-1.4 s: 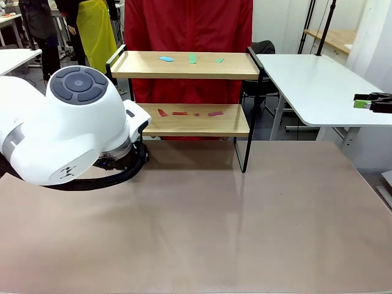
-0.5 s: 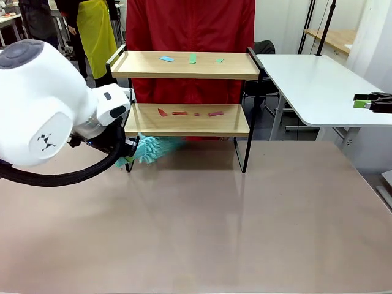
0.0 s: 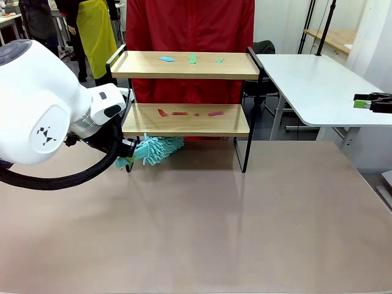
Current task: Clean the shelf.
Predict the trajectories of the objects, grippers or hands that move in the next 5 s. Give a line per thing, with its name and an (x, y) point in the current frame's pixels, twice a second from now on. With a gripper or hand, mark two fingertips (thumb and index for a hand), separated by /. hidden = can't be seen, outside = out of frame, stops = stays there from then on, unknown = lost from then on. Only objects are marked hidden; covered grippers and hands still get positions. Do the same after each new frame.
turquoise fluffy duster: (151, 150) (158, 156) (165, 161) (162, 165) (119, 160) (73, 163) (43, 173) (40, 175) stops
human hand: outside outside outside outside outside outside outside outside outside (168, 32)/(164, 29) (164, 39)/(159, 39)
robot's left gripper: (133, 158)/(129, 158) (136, 160)/(133, 159) (123, 160)/(121, 159) (109, 171)/(109, 169) (65, 143)/(66, 141) outside outside stops

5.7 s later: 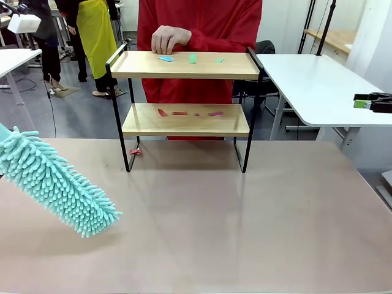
turquoise fluffy duster: (40, 175) (54, 167) (68, 159) (134, 121) (220, 59) (246, 13) (256, 3) (266, 1) (260, 13) (243, 34) (243, 50)
human hand: (159, 48)/(154, 52) (159, 48)/(154, 52) (159, 48)/(154, 52) (179, 34)/(175, 32) (218, 89)/(216, 92) outside outside outside outside outside outside
robot's left gripper: outside outside outside (44, 87)/(48, 85) (132, 47)/(133, 46) (196, 13)/(192, 14) (218, 20)/(212, 20) (244, 1)/(238, 2) (238, 17)/(231, 17) (250, 36)/(244, 36) (257, 56)/(251, 56)

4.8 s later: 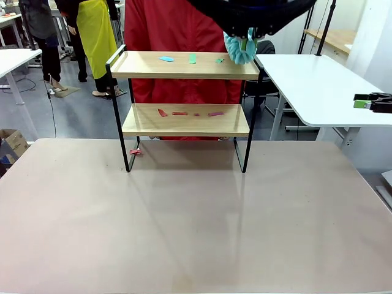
turquoise fluffy duster: (241, 44) (246, 58) (246, 62) (217, 55) (190, 52) (162, 54) (133, 53) (123, 47) (124, 37) (126, 28) (140, 18)
blue paper scrap: (166, 59) (166, 59) (166, 59) (166, 59) (162, 59) (143, 59) (116, 93) (101, 122) (94, 133) (86, 144) (83, 149)
large green paper scrap: (192, 58) (192, 58) (192, 58) (186, 59) (169, 58) (141, 58) hidden hidden hidden (116, 167) (116, 167)
small green paper scrap: (219, 61) (219, 61) (219, 61) (199, 61) (175, 62) (147, 61) hidden hidden hidden (136, 111) (136, 111)
robot's left gripper: (252, 48)/(246, 48) (258, 65)/(252, 65) (257, 73)/(251, 73) (231, 61)/(225, 61) (200, 64)/(195, 64) (166, 58)/(160, 57) (130, 59)/(124, 57) (107, 49)/(101, 46) (106, 38)/(99, 36) (110, 42)/(103, 40) (121, 12)/(115, 12)

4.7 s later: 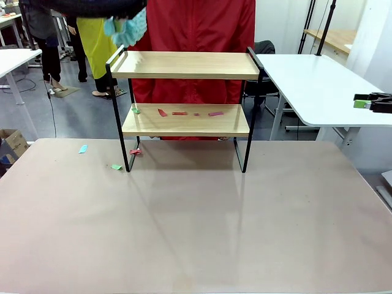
turquoise fluffy duster: (126, 24) (149, 14) (171, 3) (205, 10) (171, 75) (107, 138) (66, 167) (61, 173) stops
human hand: outside outside outside outside outside outside outside outside outside (180, 92)/(182, 96) (182, 102)/(179, 106)
robot's left gripper: (119, 29)/(113, 27) (124, 18)/(119, 18) (121, 6)/(118, 7) (114, 12)/(114, 13) (69, 48)/(72, 47) outside outside outside stops

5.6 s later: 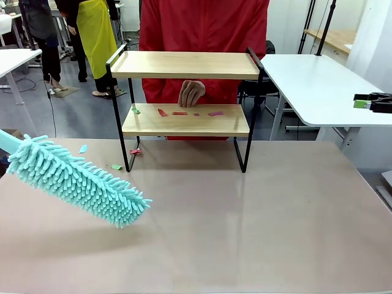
turquoise fluffy duster: (61, 175) (74, 168) (124, 141) (177, 116) (182, 120) (179, 116) (187, 114) (200, 111) (215, 108) (222, 115) (229, 108)
human hand: (183, 102)/(179, 106) (183, 102)/(179, 106) (195, 99)/(195, 104) (214, 95)/(217, 100) outside outside outside outside outside outside outside
robot's left gripper: outside outside (22, 114)/(26, 111) (93, 102)/(95, 99) (124, 122)/(122, 119) (131, 119)/(127, 117) (136, 120)/(132, 118) (177, 111)/(172, 110) (196, 115)/(190, 114) (218, 126)/(213, 125) (228, 117)/(223, 116)

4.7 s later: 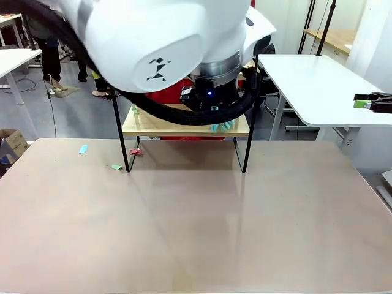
turquoise fluffy duster: (224, 110) (232, 107) (235, 115) (233, 117) (223, 119) (205, 119) (181, 123) (153, 120) (134, 121) (127, 113) (129, 110)
pointed red paper scrap: hidden (162, 113) (162, 113) (162, 113) hidden (162, 113) hidden hidden hidden hidden (117, 146)
tiny pink paper scrap: hidden (197, 115) hidden hidden hidden hidden hidden hidden hidden (129, 157) (129, 157)
robot's left gripper: (222, 121)/(216, 120) (235, 118)/(230, 117) (242, 131)/(237, 130) (242, 133)/(237, 132) (229, 138)/(224, 137) (209, 139)/(204, 139) (185, 143)/(180, 143) (156, 139)/(151, 139) (133, 141)/(128, 141) (118, 139)/(112, 138) (122, 129)/(117, 128)

